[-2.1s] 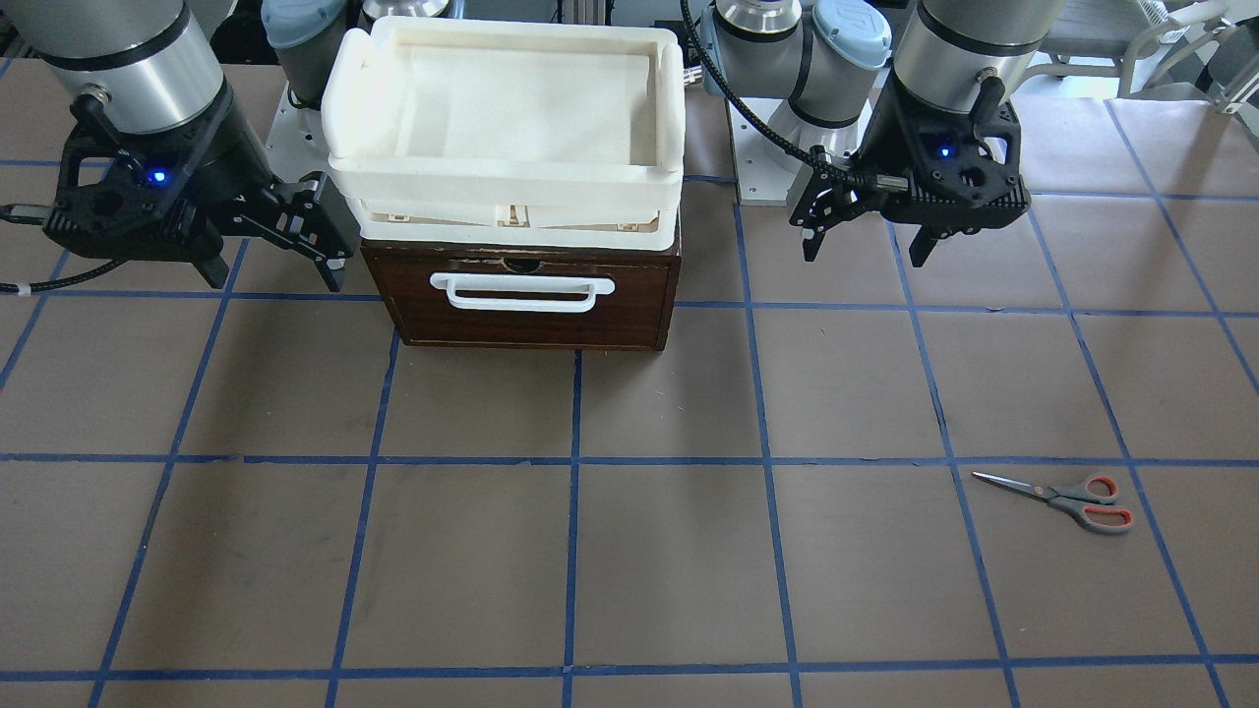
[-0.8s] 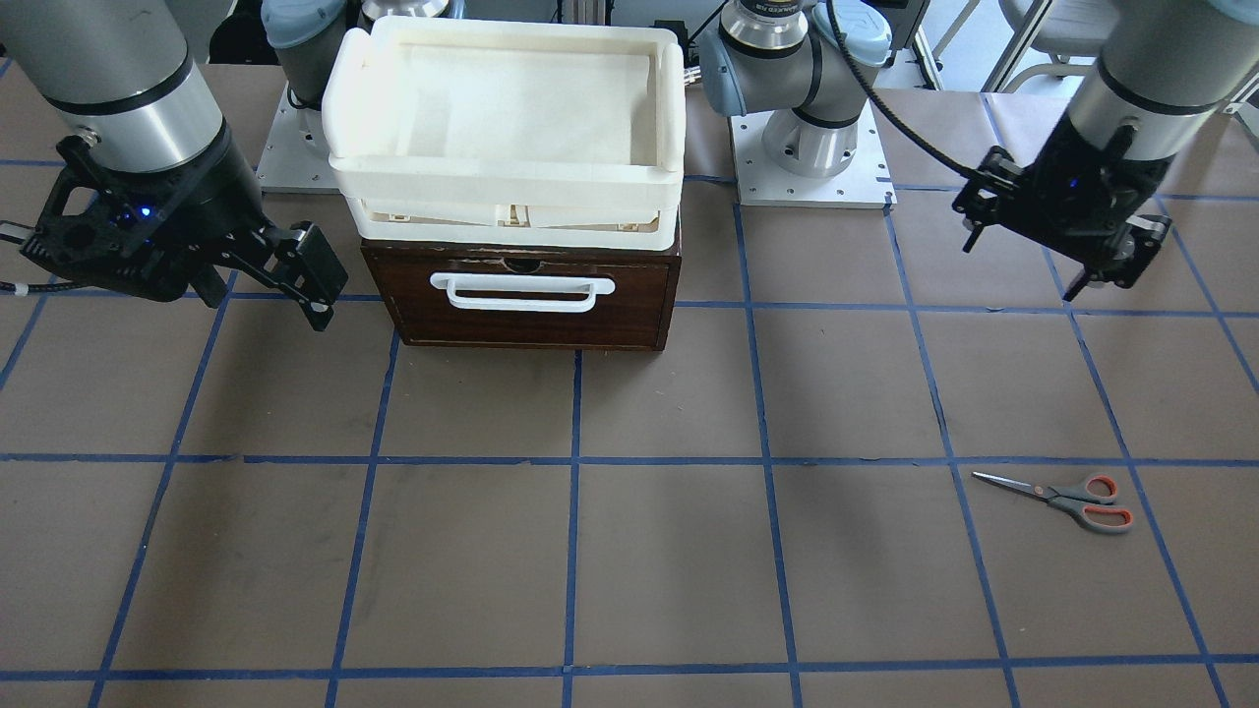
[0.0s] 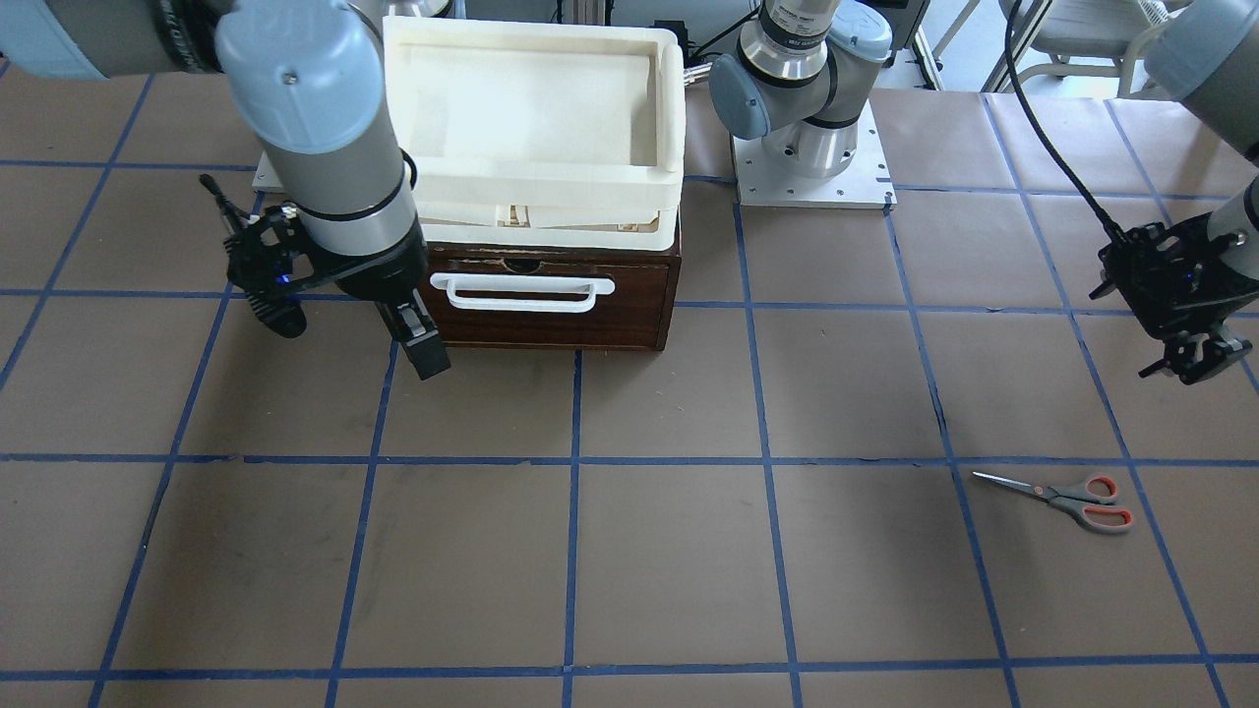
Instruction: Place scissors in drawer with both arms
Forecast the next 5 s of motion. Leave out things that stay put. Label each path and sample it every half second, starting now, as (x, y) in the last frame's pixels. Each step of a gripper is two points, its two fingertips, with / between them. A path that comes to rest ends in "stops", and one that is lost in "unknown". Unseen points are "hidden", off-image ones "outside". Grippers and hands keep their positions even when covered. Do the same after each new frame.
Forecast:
robot's left gripper: (1141, 371)/(1095, 301) (1132, 448)/(1113, 382) (1120, 470)/(1120, 407) (1095, 489)/(1093, 427) (1080, 507)/(1073, 443) (1070, 518)/(1066, 458) (1062, 523)/(1058, 472) (1058, 521)/(1055, 477) (1057, 512)/(1056, 489) (1064, 512)/(1062, 489) (1069, 510)/(1068, 487)
robot's right gripper: (426, 364)/(388, 292) (473, 372)/(453, 296) (495, 380)/(489, 303) (509, 377)/(508, 302) (512, 367)/(511, 291) (515, 359)/(515, 283) (516, 357)/(516, 282) (519, 359)/(520, 285) (522, 360)/(523, 287) stops

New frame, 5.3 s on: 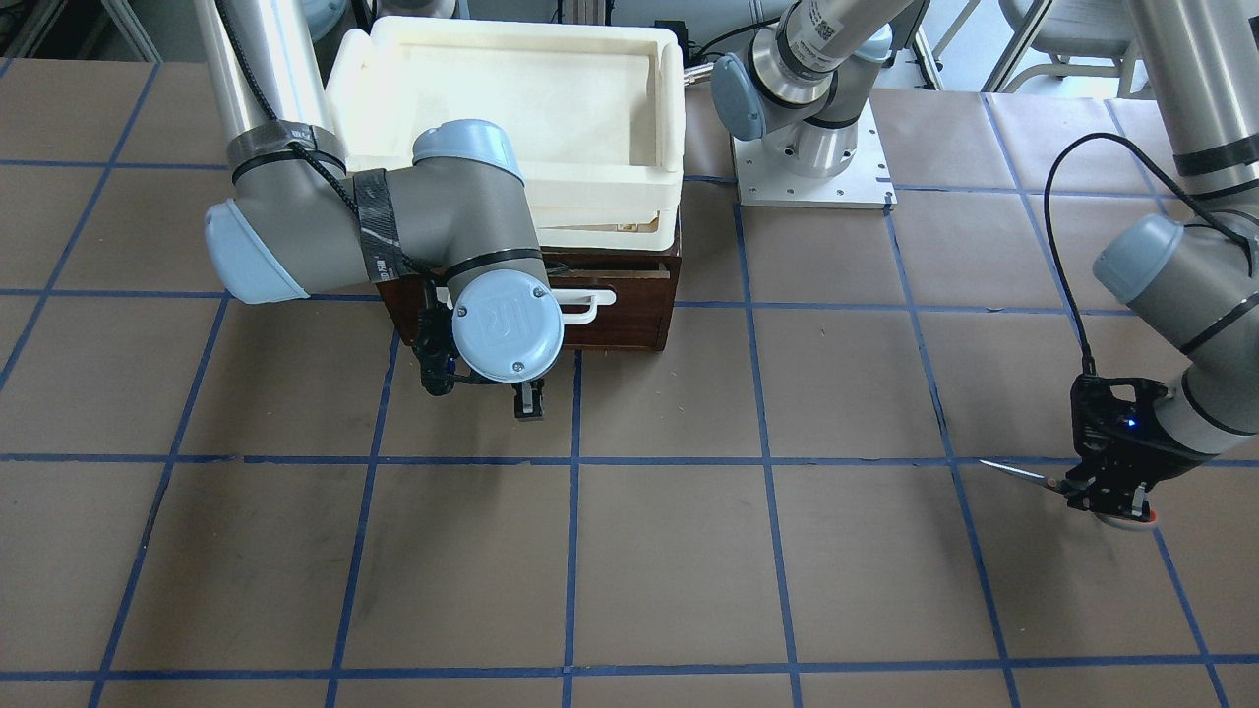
scissors with orange and grey handles: (1080, 492) (1064, 463) (1048, 435) (1008, 402) (961, 368) (914, 334) (896, 324) (885, 322) (873, 318) stops
wooden drawer with white handle: (525, 297) (525, 301) (525, 306) (524, 311) (523, 316) (522, 321) (519, 328) (516, 334) (514, 339) stops
robot's left gripper: (1069, 504)/(1068, 481) (1059, 483)/(1058, 458) (1036, 451)/(1035, 426) (998, 408)/(994, 380) (954, 367)/(945, 339) (904, 341)/(894, 313) (888, 336)/(879, 308) (873, 335)/(862, 306) (849, 329)/(839, 300) (853, 329)/(844, 300) (860, 329)/(850, 300)
robot's right gripper: (527, 380)/(524, 308) (536, 405)/(528, 332) (543, 423)/(531, 350) (543, 429)/(527, 357) (539, 445)/(520, 373) (541, 464)/(521, 391) (540, 477)/(520, 403) (536, 488)/(517, 414) (535, 499)/(516, 424) (526, 510)/(507, 434) (523, 516)/(505, 439)

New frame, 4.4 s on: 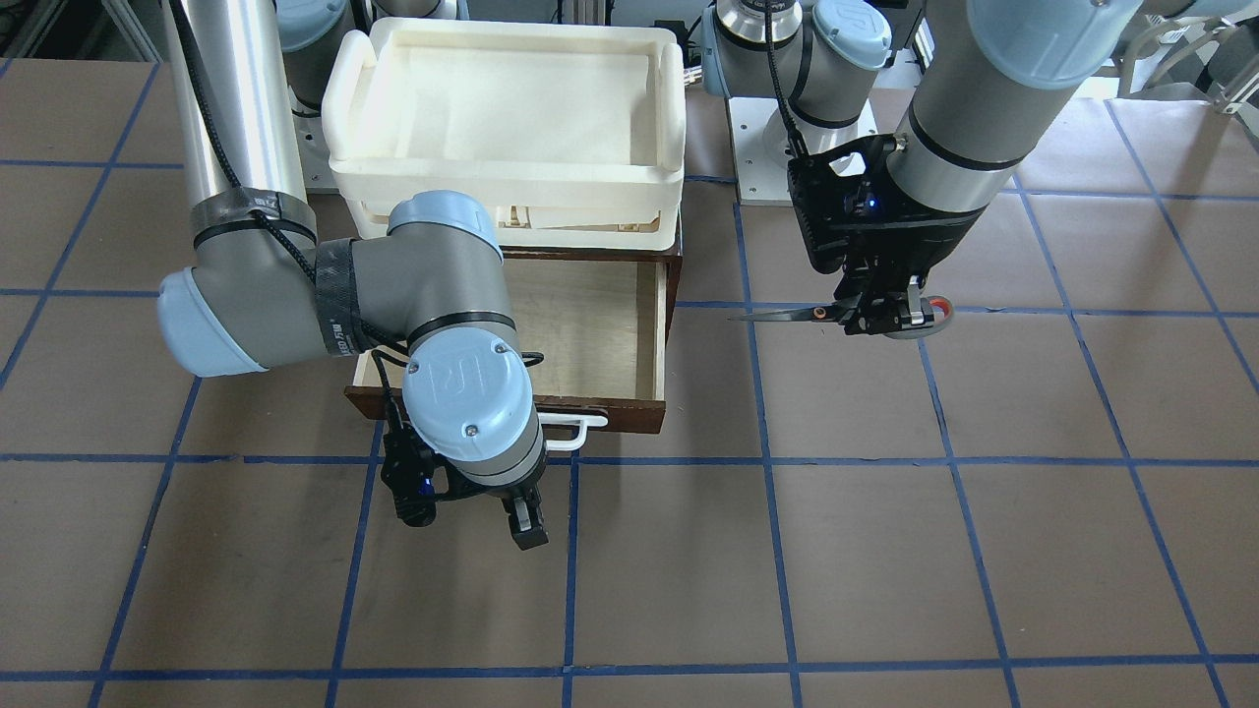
scissors with orange and grey handles: (862, 315) (869, 315) (855, 312) (839, 309) (823, 305) (755, 309) (677, 315) (609, 317) (579, 316) (568, 320) (560, 324)
robot's left gripper: (852, 329)/(843, 300) (860, 329)/(850, 299) (859, 329)/(850, 300) (858, 328)/(849, 299) (813, 319)/(806, 290) (703, 316)/(703, 287) (627, 329)/(631, 302) (593, 329)/(600, 302) (558, 325)/(565, 300) (551, 330)/(558, 304) (549, 332)/(557, 307)
robot's right gripper: (527, 509)/(508, 433) (523, 515)/(505, 439) (521, 518)/(502, 440) (516, 502)/(498, 423) (490, 481)/(460, 401) (396, 442)/(332, 376) (312, 393)/(220, 346) (321, 342)/(220, 315) (341, 299)/(234, 290) (341, 288)/(234, 278) (323, 275)/(215, 262)

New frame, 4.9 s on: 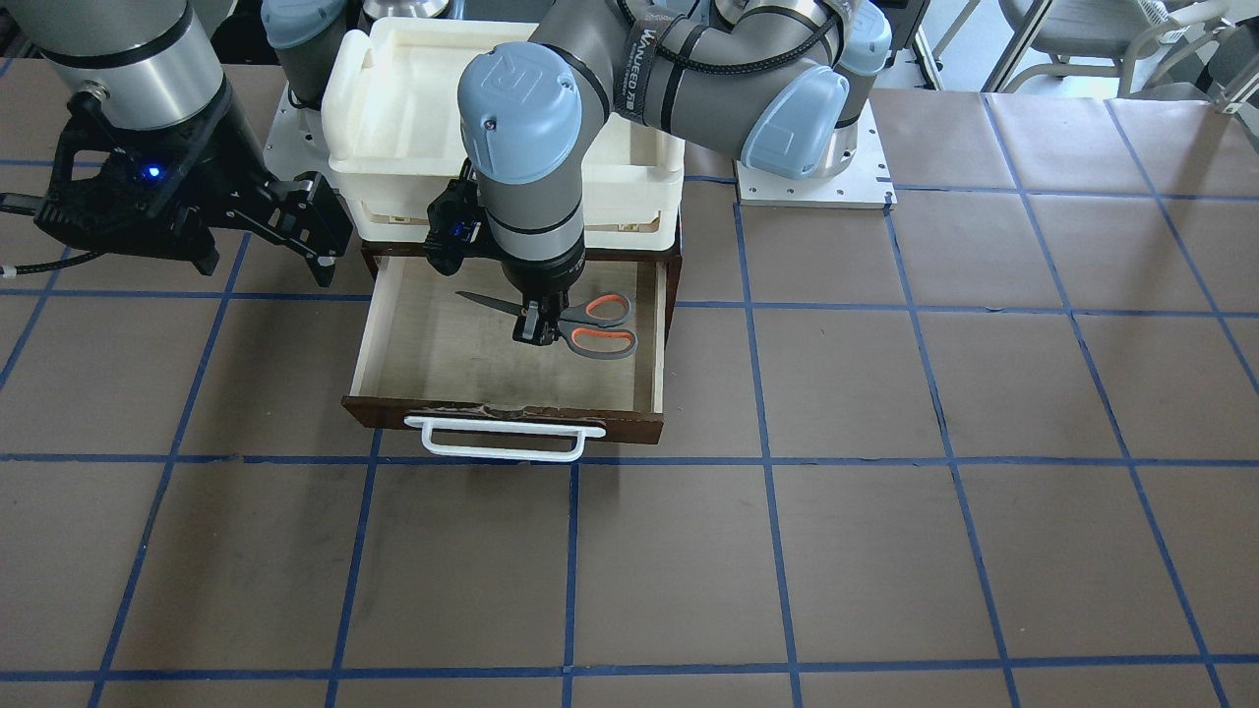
scissors with orange and grey handles: (561, 323) (559, 329) (558, 335) (557, 340) (559, 345) stops
robot's left gripper: (550, 332)/(558, 307) (548, 337)/(556, 312) (547, 346)/(554, 321) (547, 349)/(554, 324) (548, 354)/(555, 329) (548, 353)/(555, 328) (546, 359)/(557, 317) (538, 341)/(549, 293) (634, 291)/(618, 237) (771, 268)/(713, 212) (864, 239)/(764, 207)

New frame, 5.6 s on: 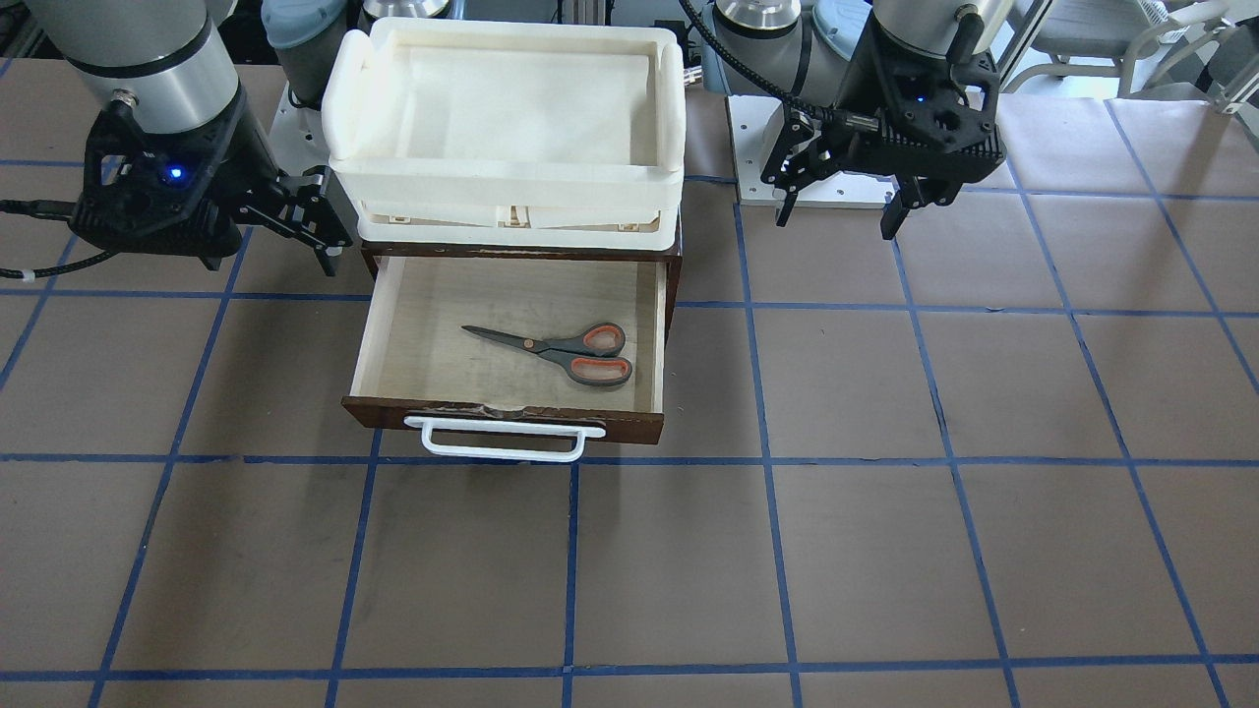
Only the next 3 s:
robot's left gripper: (879, 234)/(782, 222) (887, 241)/(789, 229) (896, 251)/(800, 242) (912, 249)/(814, 244) (920, 226)/(822, 229) (906, 202)/(810, 205) (891, 200)/(795, 204)

